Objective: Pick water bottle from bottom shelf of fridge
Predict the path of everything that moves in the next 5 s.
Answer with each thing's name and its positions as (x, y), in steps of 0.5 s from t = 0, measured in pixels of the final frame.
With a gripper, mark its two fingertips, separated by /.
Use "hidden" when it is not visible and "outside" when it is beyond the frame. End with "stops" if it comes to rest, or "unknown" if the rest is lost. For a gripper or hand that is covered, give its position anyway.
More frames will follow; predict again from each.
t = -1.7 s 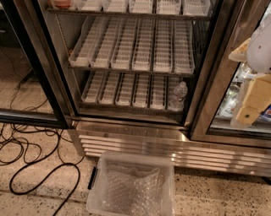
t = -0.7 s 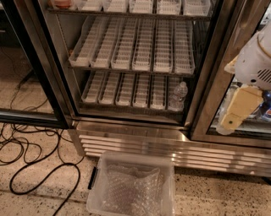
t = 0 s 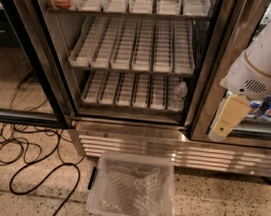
robot gripper with yellow fingers: (214, 139)/(221, 84) (189, 154)/(208, 108) (166, 167)/(192, 128) (164, 167)/(191, 129) (160, 166)/(188, 131) (155, 164)/(185, 133) (149, 162)/(181, 136) (148, 161)/(180, 136) (150, 156)/(182, 134) (153, 147)/(186, 132) (156, 139)/(189, 129)

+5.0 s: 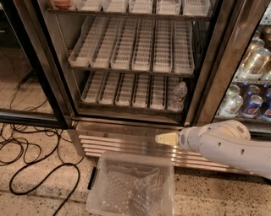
robot gripper with yellow fingers: (156, 139)/(189, 129) (156, 132)/(189, 125) (156, 124)/(188, 120) (155, 122)/(186, 120) (155, 119)/(185, 119) (155, 117)/(186, 117) (156, 115)/(186, 116) (157, 113)/(187, 115) (158, 111)/(187, 113) (159, 109)/(188, 112) (160, 107)/(188, 109)

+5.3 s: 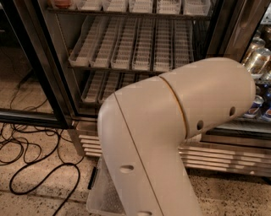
robot gripper with yellow fingers: (161, 105)/(188, 108) (161, 103)/(189, 106) (162, 101)/(189, 104) (162, 98)/(189, 102) (163, 96)/(189, 100) (164, 94)/(189, 99) (166, 93)/(188, 99) (168, 93)/(187, 99) (171, 94)/(185, 99) stops

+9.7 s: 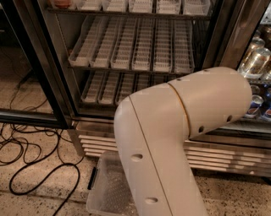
clear plastic water bottle: hidden hidden hidden hidden hidden (178, 104) hidden hidden hidden (166, 118) (161, 122)
robot gripper with yellow fingers: (173, 92)/(183, 97) (173, 93)/(184, 98) (174, 94)/(184, 99) (174, 94)/(184, 100) (174, 98)/(184, 104) (173, 101)/(183, 107) (173, 102)/(182, 109) (171, 105)/(181, 112) (166, 108)/(176, 116) (159, 113)/(170, 121) (155, 117)/(166, 125)

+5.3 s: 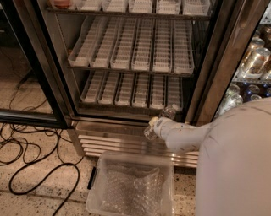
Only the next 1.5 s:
clear plastic water bottle: (160, 123) (159, 130) (158, 135) (157, 139)
robot gripper with yellow fingers: (155, 118)/(165, 127) (153, 126)/(164, 134) (152, 130)/(163, 139) (150, 134)/(162, 143)

